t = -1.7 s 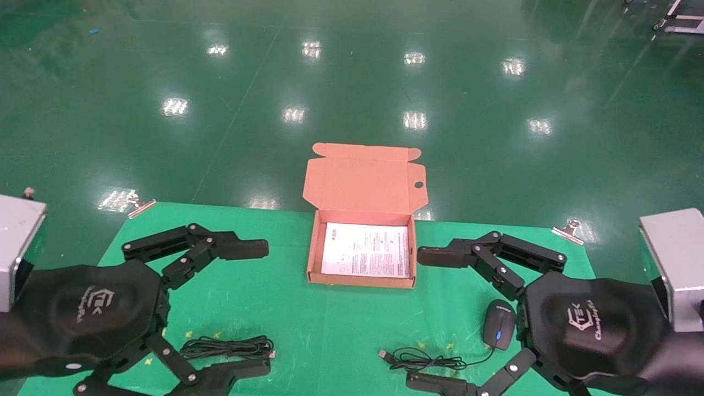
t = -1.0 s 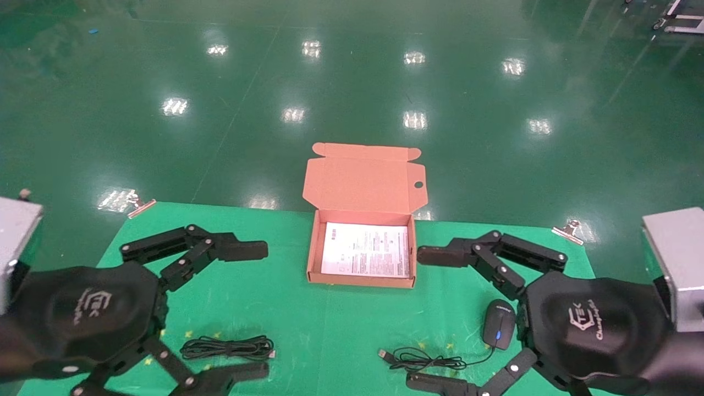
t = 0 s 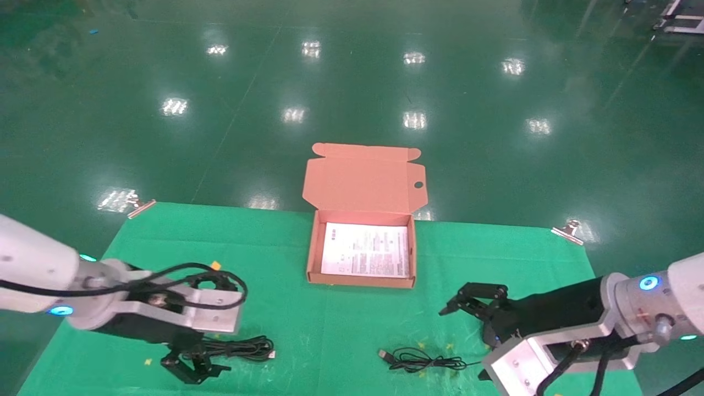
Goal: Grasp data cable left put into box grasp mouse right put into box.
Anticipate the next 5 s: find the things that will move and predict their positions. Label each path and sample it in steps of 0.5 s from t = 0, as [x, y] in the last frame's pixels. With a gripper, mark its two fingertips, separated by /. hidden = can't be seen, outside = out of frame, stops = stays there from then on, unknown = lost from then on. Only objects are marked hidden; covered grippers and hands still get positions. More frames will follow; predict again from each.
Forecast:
coiled black data cable: [228, 348] [228, 348] [228, 348] [228, 348] [228, 348] [228, 348] [229, 346] [231, 340] [228, 291] [227, 229] [230, 178]
black wired mouse: [498, 324] [498, 324] [498, 324] [498, 324] [498, 324] [498, 324] [498, 324] [500, 321] [500, 279] [472, 229] [425, 190]
robot's left gripper: [228, 380]/[242, 325] [215, 379]/[226, 329] [224, 373]/[228, 328] [226, 375]/[228, 331] [223, 375]/[224, 334] [224, 372]/[225, 336] [226, 365]/[227, 345] [227, 357]/[227, 349] [221, 312]/[221, 306] [228, 209]/[228, 203] [232, 133]/[231, 126]
robot's right gripper: [477, 377]/[446, 326] [478, 384]/[451, 338] [455, 385]/[438, 337] [444, 382]/[431, 337] [450, 381]/[436, 338] [448, 377]/[436, 340] [443, 370]/[436, 348] [444, 357]/[441, 351] [471, 274]/[471, 271] [439, 124]/[440, 121] [368, 66]/[369, 62]

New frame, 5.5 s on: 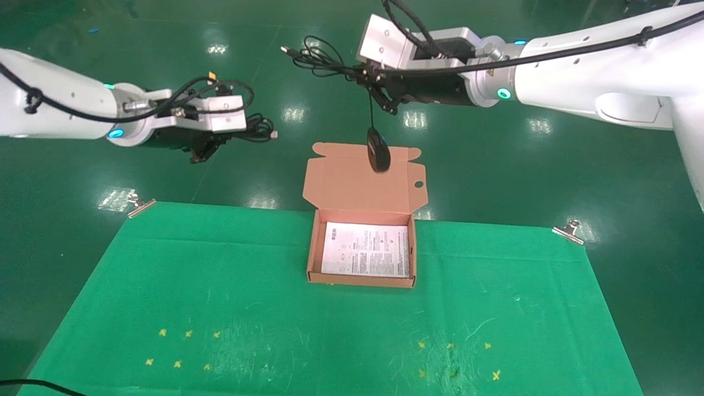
coiled black data cable: [232, 128] [216, 145] [207, 155] [207, 155] [228, 163] [285, 184] [336, 208] [359, 224] [361, 231] [361, 242] [361, 242]
black wired mouse: [378, 151] [361, 196] [345, 237] [341, 260] [350, 264] stops
robot's left gripper: [218, 142]/[217, 136] [195, 167]/[195, 161] [191, 170]/[191, 164] [191, 171]/[191, 164] [209, 178]/[208, 173] [278, 195]/[278, 190] [326, 216]/[326, 211] [348, 228]/[349, 223] [350, 232]/[350, 224] [343, 197]/[344, 177] [335, 212]/[329, 176]
robot's right gripper: [352, 79]/[353, 76] [338, 134]/[339, 130] [331, 185]/[331, 182] [358, 222]/[359, 219] [370, 225]/[372, 220] [419, 208]/[427, 192] [466, 202]/[483, 172] [488, 204]/[510, 167] [490, 202]/[513, 165] [503, 156]/[528, 113] [483, 180]/[504, 137]

